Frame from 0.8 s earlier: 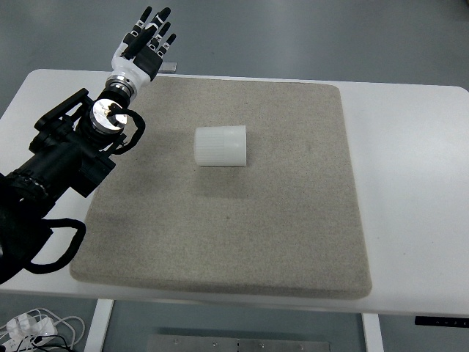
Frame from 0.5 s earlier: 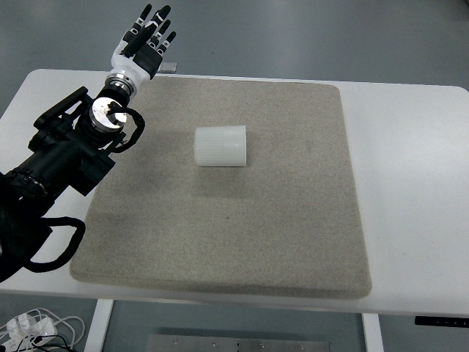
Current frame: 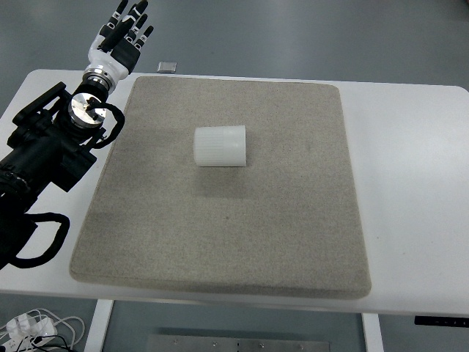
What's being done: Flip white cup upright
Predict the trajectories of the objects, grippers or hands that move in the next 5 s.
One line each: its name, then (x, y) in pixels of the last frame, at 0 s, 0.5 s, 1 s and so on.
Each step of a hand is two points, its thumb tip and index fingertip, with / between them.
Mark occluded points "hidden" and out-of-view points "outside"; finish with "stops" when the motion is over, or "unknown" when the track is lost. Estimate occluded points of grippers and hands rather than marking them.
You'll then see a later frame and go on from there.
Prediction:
white cup: (221, 146) (221, 146) (221, 146) (221, 146) (221, 146) (220, 146) (219, 148) (219, 150) (223, 145) (232, 126) (248, 107)
black and white robot hand: (145, 2)/(126, 0) outside outside outside (216, 140)/(247, 93) (210, 157)/(244, 117) (215, 168)/(248, 129) (215, 170)/(247, 133) (219, 162)/(248, 128) (230, 143)/(254, 105) (246, 124)/(258, 78)

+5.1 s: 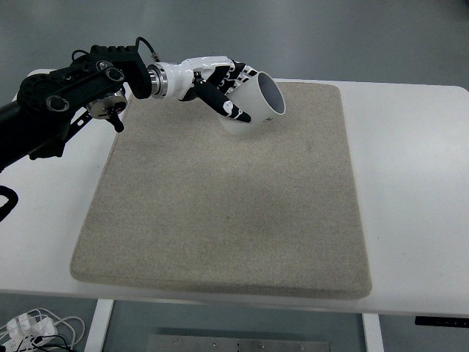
white cup: (252, 103) (237, 85) (225, 78) (216, 84) (227, 107) (234, 122) (230, 129) (223, 134) (218, 137) stops
black and white robot hand: (249, 120)/(259, 73) (236, 97)/(228, 53) (225, 93)/(207, 50) (218, 99)/(195, 58) (228, 122)/(209, 79) (236, 138)/(220, 93) (236, 132)/(222, 84) (235, 116)/(222, 61) (226, 71)/(208, 14) (198, 22)/(170, 0) (174, 7)/(142, 0)

